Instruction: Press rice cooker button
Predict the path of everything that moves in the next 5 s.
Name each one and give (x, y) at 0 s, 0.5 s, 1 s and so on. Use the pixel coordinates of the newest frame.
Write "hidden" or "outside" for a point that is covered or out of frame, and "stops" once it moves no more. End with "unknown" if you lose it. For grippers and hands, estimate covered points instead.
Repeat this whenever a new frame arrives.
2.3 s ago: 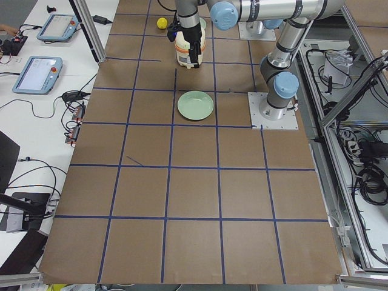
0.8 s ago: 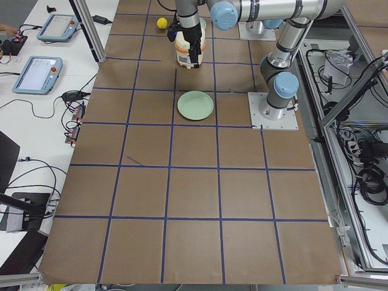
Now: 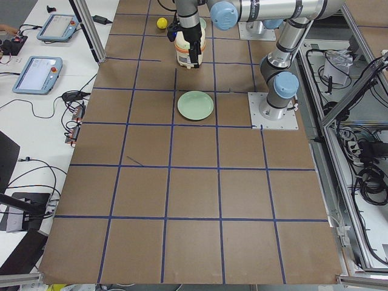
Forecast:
white rice cooker lid: (190, 38) (190, 38) (190, 38) (190, 37) (193, 32) (196, 28) (198, 25) stops

